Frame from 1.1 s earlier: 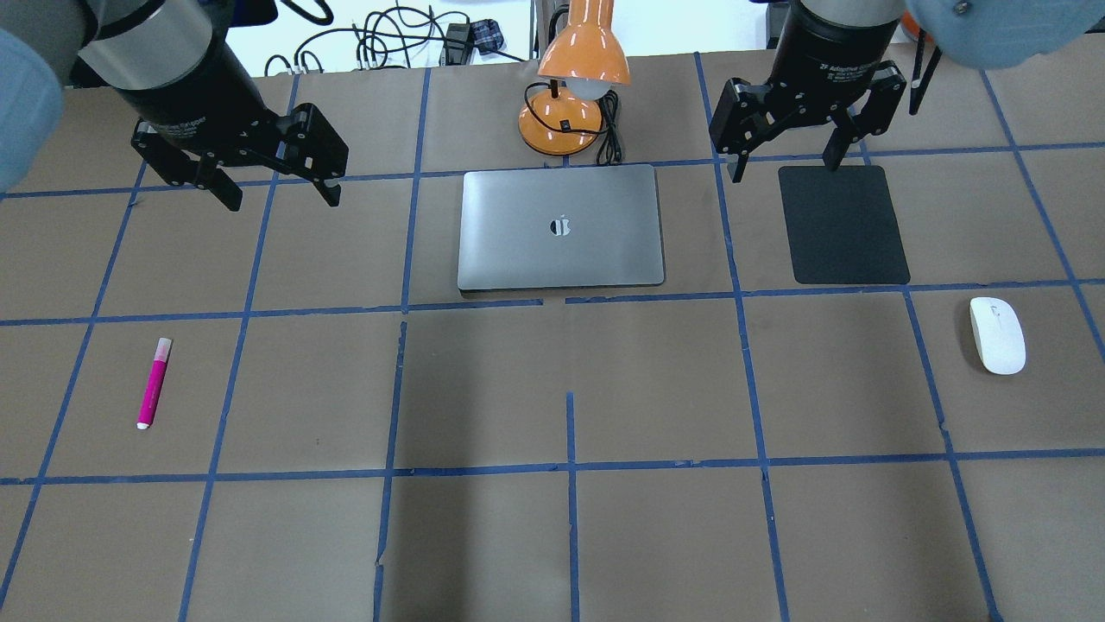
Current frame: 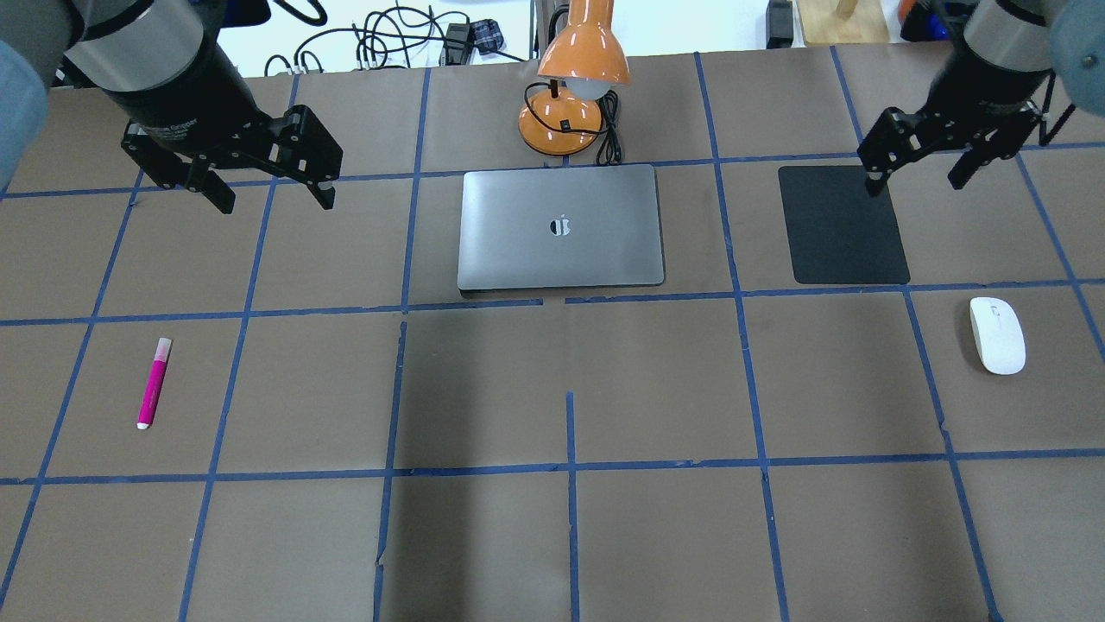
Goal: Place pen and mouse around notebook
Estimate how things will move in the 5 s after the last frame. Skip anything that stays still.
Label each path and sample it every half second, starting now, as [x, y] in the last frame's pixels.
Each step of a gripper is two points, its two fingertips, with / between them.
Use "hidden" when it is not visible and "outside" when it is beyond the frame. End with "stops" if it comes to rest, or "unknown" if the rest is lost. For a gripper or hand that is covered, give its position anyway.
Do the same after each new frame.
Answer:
pink pen: [154, 384] [154, 384] [154, 384] [154, 384] [154, 384] [154, 384] [154, 384] [154, 380] [205, 358] [279, 329] [352, 301]
white computer mouse: [996, 335] [996, 335] [996, 335] [996, 335] [996, 335] [996, 335] [963, 277] [882, 236] [852, 228] stops
robot's left gripper: [237, 206]/[328, 202] [206, 216]/[297, 207] [162, 298]/[239, 281] [104, 366]/[169, 363] [109, 392]/[168, 390] [123, 395]/[177, 393] [146, 397]/[166, 396] [148, 391]/[159, 391] [151, 382]/[163, 380] [238, 345]/[249, 339] [353, 313]/[361, 304]
robot's right gripper: [871, 191]/[948, 184] [967, 280]/[1038, 273] [965, 325]/[1031, 320] [956, 331]/[1019, 324] [956, 336]/[1017, 327] [963, 338]/[1010, 331] [948, 287]/[990, 282] [841, 229]/[880, 223] [820, 230]/[857, 225] [823, 227]/[879, 222] [824, 201]/[888, 193]

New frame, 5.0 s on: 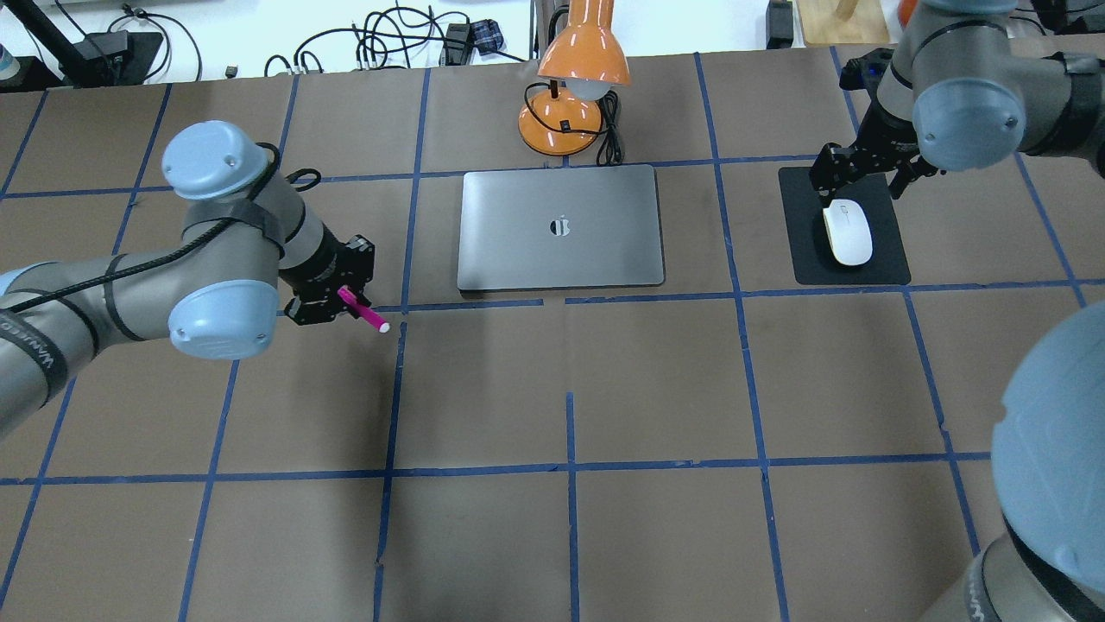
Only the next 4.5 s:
pink pen: [352, 301] [456, 334] [551, 365] [564, 370] stops
robot's left gripper: [353, 313]/[361, 304] [479, 321]/[484, 311] [556, 370]/[558, 359] [573, 374]/[574, 363] [574, 387]/[578, 352] [549, 370]/[582, 314] [458, 331]/[523, 292] [299, 251]/[384, 235] [262, 228]/[350, 214] [257, 235]/[347, 217]
robot's right gripper: [824, 201]/[888, 193] [776, 206]/[847, 197] [756, 191]/[840, 181] [758, 185]/[848, 178] [749, 204]/[839, 202] [751, 193]/[842, 192] [730, 195]/[821, 194] [729, 194]/[819, 193] [732, 195]/[823, 192] [742, 195]/[834, 190]

